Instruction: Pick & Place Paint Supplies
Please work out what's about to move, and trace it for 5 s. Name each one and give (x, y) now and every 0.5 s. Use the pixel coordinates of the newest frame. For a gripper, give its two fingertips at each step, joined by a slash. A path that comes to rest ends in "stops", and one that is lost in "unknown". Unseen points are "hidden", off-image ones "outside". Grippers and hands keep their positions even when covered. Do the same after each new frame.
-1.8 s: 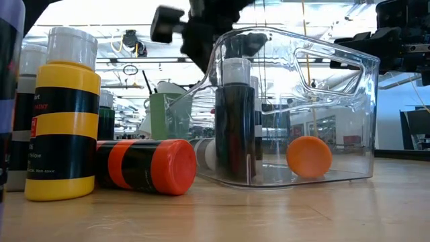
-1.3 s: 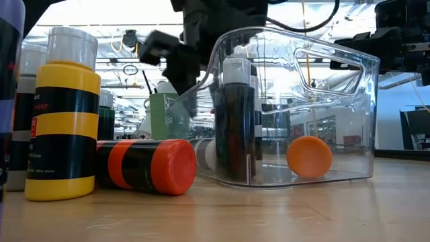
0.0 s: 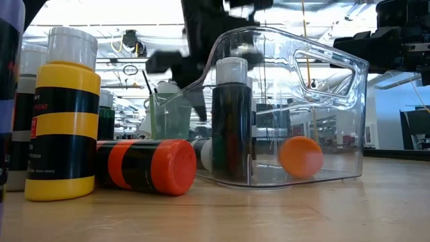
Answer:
clear plastic bin: (268, 111) (276, 111) (284, 111) (294, 112) (310, 113) stops
black paint bottle: (232, 122) (235, 123) (239, 123) (243, 123) (251, 124) stops
white paint bottle: (244, 125) (249, 125) (253, 126) (261, 126) (274, 127) stops
white paint bottle: (206, 154) (210, 154) (214, 154) (218, 154) hidden hidden hidden hidden hidden hidden hidden
orange paint bottle: (300, 157) (302, 157) (303, 157) (309, 156) (326, 156) stops
left gripper: (204, 120)/(225, 117) (193, 123)/(215, 120) (182, 126)/(204, 123) (180, 128)/(199, 126) (198, 119)/(204, 117) (176, 70)/(181, 69) (153, 65)/(155, 65) (131, 60)/(128, 61) (113, 56)/(107, 58) stops
right gripper: (333, 42)/(330, 65) (333, 43)/(330, 66) (333, 44)/(330, 67) (333, 44)/(330, 67) (333, 44)/(330, 67) (328, 46)/(327, 69) (303, 53)/(310, 74) (278, 61)/(293, 80) (260, 70)/(280, 87) (267, 85)/(283, 100) (267, 87)/(283, 100)

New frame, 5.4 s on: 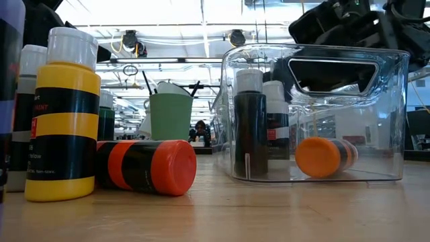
clear plastic bin: (310, 113) (306, 113) (306, 113) (302, 113) (297, 112) stops
black paint bottle: (251, 124) (243, 124) (243, 124) (237, 124) (232, 124) (230, 124) (230, 124) (232, 124) stops
white paint bottle: (275, 127) (271, 127) (271, 127) (266, 123) (262, 118) (267, 104) (280, 116) (275, 126) (274, 129) stops
orange paint bottle: (326, 157) (318, 157) (320, 157) (315, 157) (310, 157) stops
right gripper: (271, 89)/(285, 99) (271, 93)/(281, 101) (270, 92)/(279, 99) (264, 88)/(272, 89) (258, 85)/(264, 79) (265, 75)/(269, 69) (275, 93)/(279, 88) (270, 106)/(275, 101) (268, 87)/(276, 87) (265, 69)/(276, 72) (232, 26)/(258, 44)

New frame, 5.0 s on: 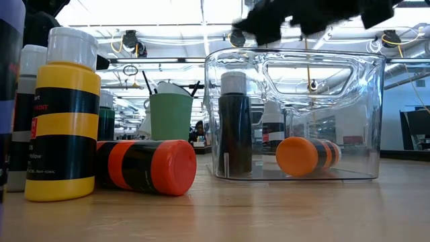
black paint bottle: (234, 124) (234, 124) (236, 124) (243, 111) (252, 88) (249, 113) (246, 121) (243, 130) stops
left gripper: (110, 63)/(105, 66) (105, 67)/(101, 69) (105, 67)/(101, 69) (105, 67)/(101, 69) (105, 67)/(101, 69) (105, 67)/(101, 69) (105, 67)/(101, 70) (105, 67)/(101, 70) (105, 67)/(101, 70) (105, 67)/(101, 70) (101, 69)/(97, 72)
right gripper: (232, 26)/(258, 44) (210, 79)/(230, 74) (216, 88)/(231, 83) (224, 81)/(239, 75) (240, 70)/(251, 63) (238, 95)/(249, 91) (235, 99)/(249, 96) (233, 103)/(249, 101) (256, 70)/(267, 68) (280, 54)/(304, 51) (278, 100)/(329, 95)

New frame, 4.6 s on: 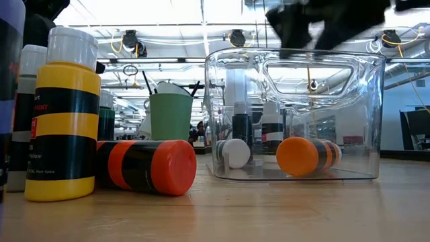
white paint bottle: (233, 153) (238, 153) (240, 153) (239, 153) (239, 153) (239, 153) (239, 153) (239, 153) (239, 153) (245, 154) (234, 153)
left gripper: (105, 67)/(101, 70) (100, 69)/(96, 72) (100, 69)/(96, 72) (92, 71)/(88, 74) stops
right gripper: (283, 58)/(316, 56) (277, 110)/(332, 105) (243, 87)/(282, 89) (221, 103)/(251, 110) (204, 93)/(227, 98) (199, 76)/(220, 80) (221, 105)/(234, 108) (224, 122)/(232, 125) (227, 134)/(236, 136) (242, 134)/(261, 135) (246, 107)/(276, 114)

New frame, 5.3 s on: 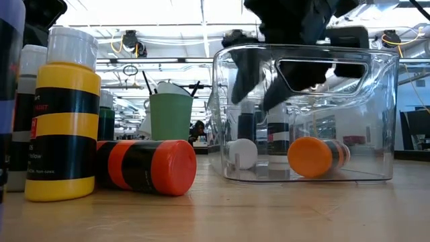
left gripper: (90, 71)/(86, 74) (90, 71)/(86, 74) (90, 71)/(86, 74) (90, 71)/(86, 74) (111, 66)/(105, 68) outside outside (59, 48)/(35, 42) (57, 87)/(38, 84) (53, 99)/(40, 98) (52, 108)/(43, 107)
right gripper: (234, 103)/(265, 110) (251, 112)/(290, 117) (236, 54)/(252, 64) outside (318, 43)/(327, 67) (319, 43)/(328, 68) (320, 42)/(330, 70) (326, 45)/(330, 73) (331, 48)/(331, 76) stops

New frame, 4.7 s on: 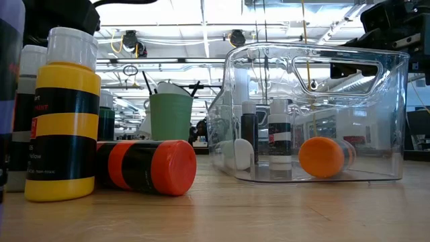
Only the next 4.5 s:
white paint bottle: (236, 154) (236, 154) (236, 154) (236, 154) (236, 154) (236, 154) (236, 154) (245, 153) stops
dark blue paint bottle: hidden hidden hidden (56, 37) (210, 15) (240, 88) (254, 118) (254, 129) stops
left gripper: (52, 106)/(40, 105) (52, 110)/(44, 108) (54, 110)/(48, 108) (64, 8)/(54, 9) outside (240, 78)/(244, 77) (250, 95)/(253, 93) (251, 106)/(255, 104) (231, 80)/(237, 77) outside
right gripper: (331, 48)/(331, 76) (331, 48)/(331, 76) (331, 48)/(331, 76) (331, 48)/(331, 76) (331, 48)/(331, 76) (322, 56)/(331, 77) (320, 58)/(331, 77) (320, 58)/(331, 77) (318, 58)/(331, 78) (315, 60)/(331, 80)

